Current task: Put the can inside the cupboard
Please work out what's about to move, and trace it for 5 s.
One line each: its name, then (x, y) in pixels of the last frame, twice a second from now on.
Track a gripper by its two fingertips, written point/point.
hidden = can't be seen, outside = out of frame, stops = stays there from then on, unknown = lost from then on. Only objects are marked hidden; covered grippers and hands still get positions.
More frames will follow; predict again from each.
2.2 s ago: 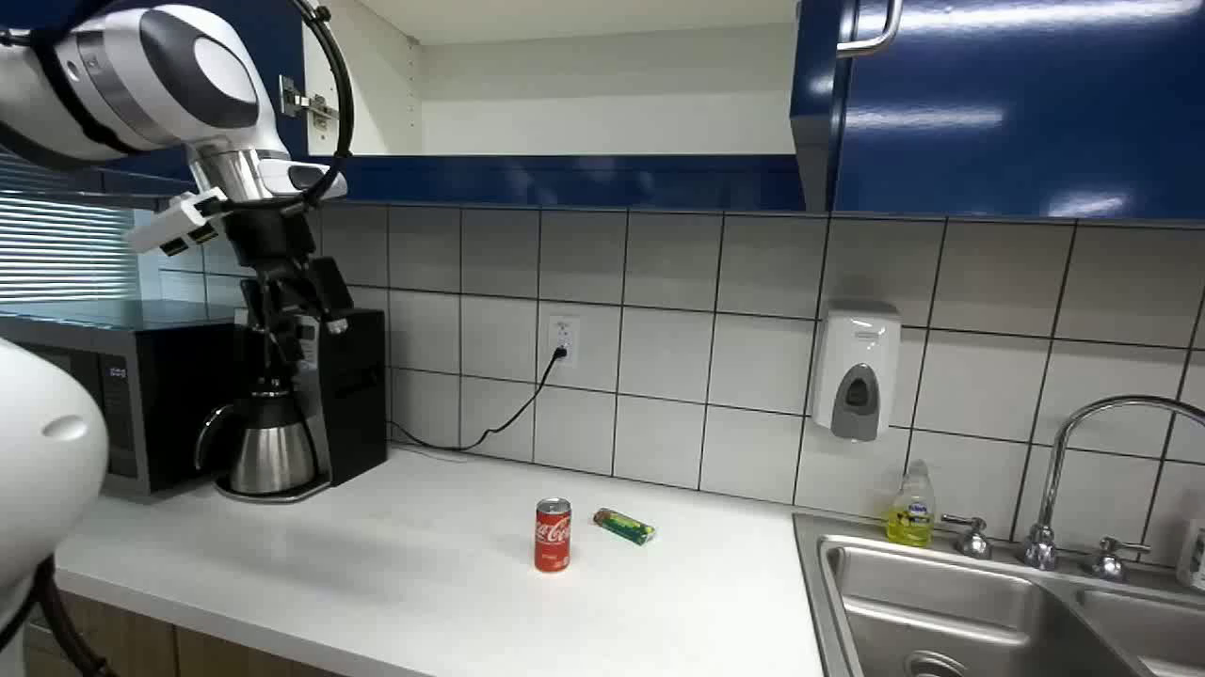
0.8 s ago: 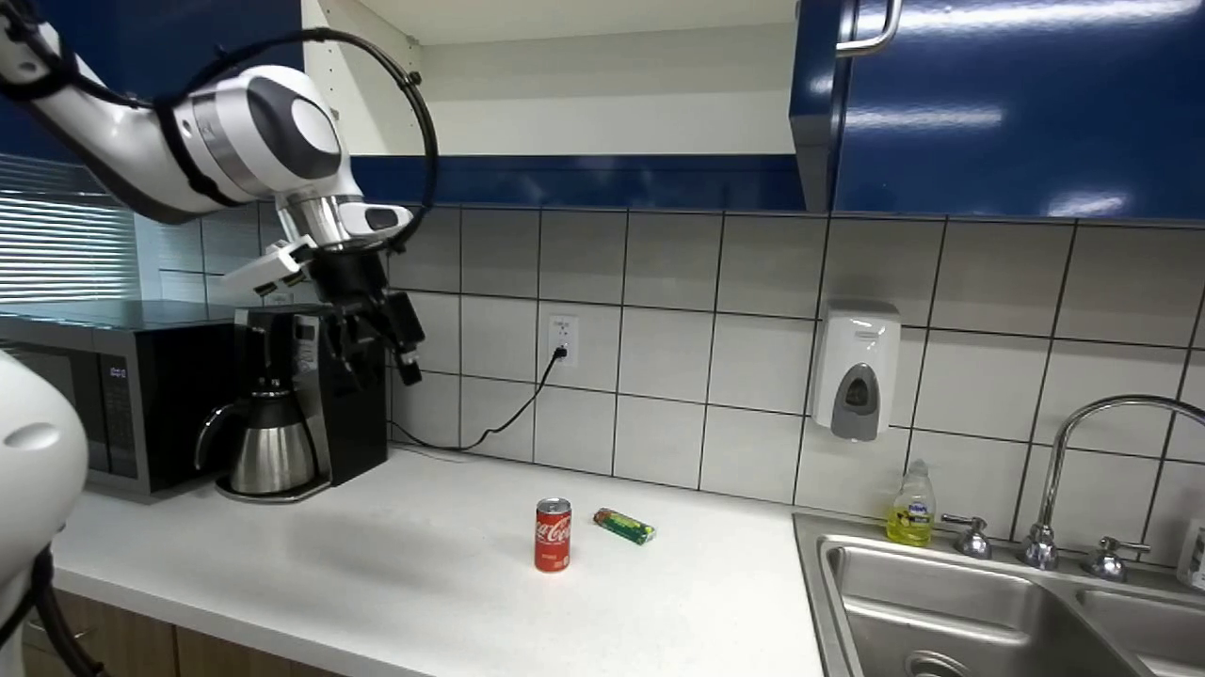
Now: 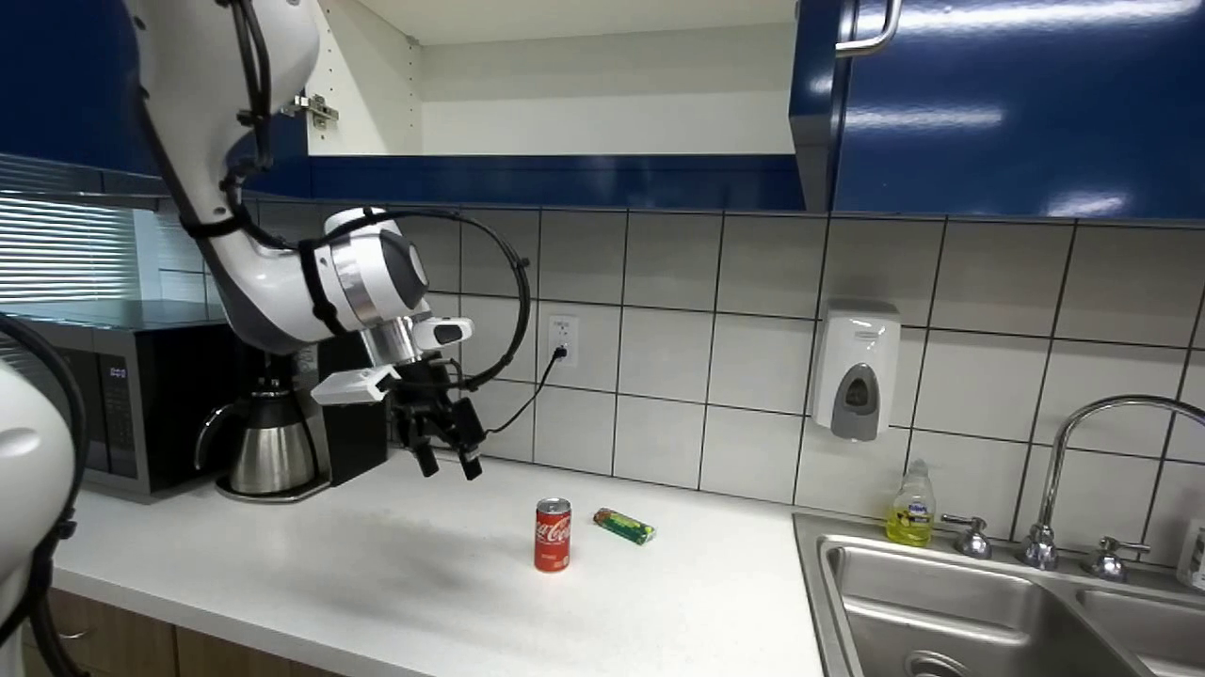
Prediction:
red Coca-Cola can: (552, 534) (552, 534) (552, 534) (552, 534) (552, 534) (552, 533) (549, 530) (542, 526) (529, 510) (503, 485) (468, 457)
gripper: (475, 475)/(432, 474) (509, 510)/(469, 506) (535, 535)/(496, 530) (558, 538)/(519, 534) (560, 535)/(523, 532) (564, 530)/(528, 527) (558, 531)/(534, 528) (553, 529)/(528, 526) (538, 517)/(514, 514) (515, 487)/(491, 484) (480, 463)/(454, 461)

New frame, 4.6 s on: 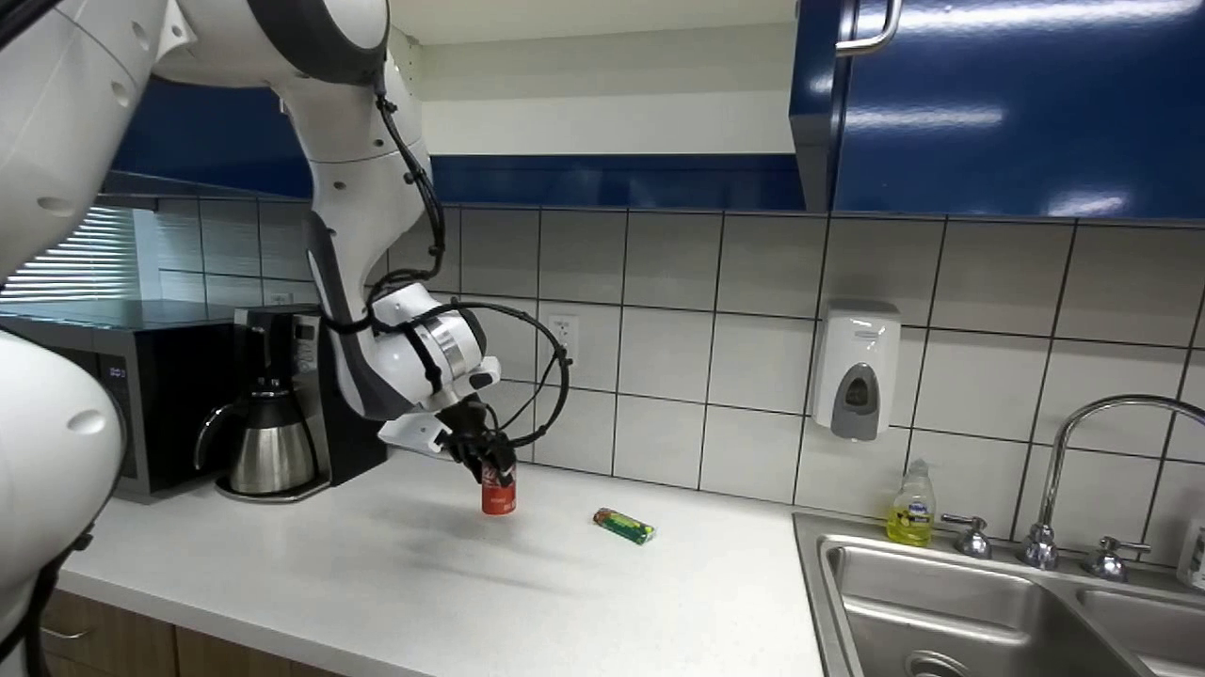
red Coca-Cola can: (497, 480) (461, 450) (433, 397) (417, 332) (402, 268) (394, 206) (403, 151) (420, 119) (440, 109) (452, 93) (467, 106)
gripper: (508, 484)/(483, 481) (474, 456)/(448, 454) (447, 396)/(418, 399) (424, 338)/(395, 343) (409, 271)/(380, 279) (405, 201)/(377, 211) (414, 140)/(387, 153) (430, 109)/(404, 121) (454, 104)/(429, 117) (464, 87)/(439, 99) (478, 101)/(454, 111)

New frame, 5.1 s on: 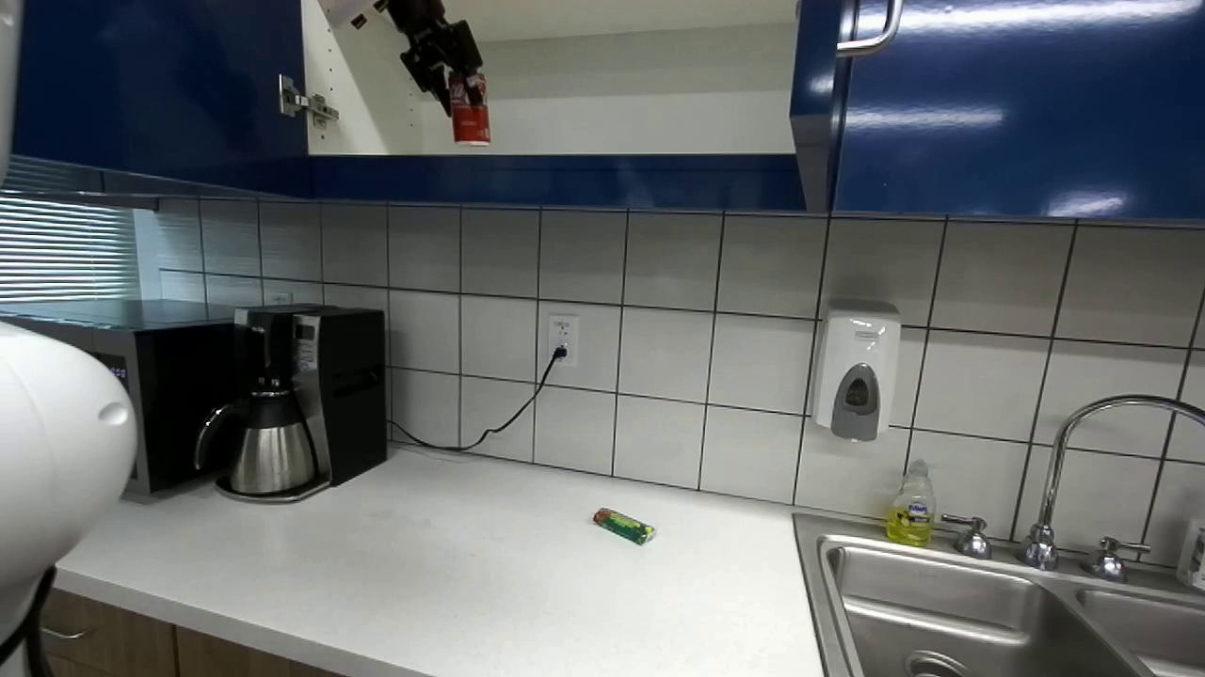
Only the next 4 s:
gripper: (480, 105)/(456, 115) (489, 121)/(466, 130) (494, 111)/(460, 124) (489, 105)/(455, 118) (476, 90)/(439, 102) (452, 77)/(413, 91) (418, 82)/(376, 98) (406, 142)/(361, 158) (403, 220)/(357, 234)

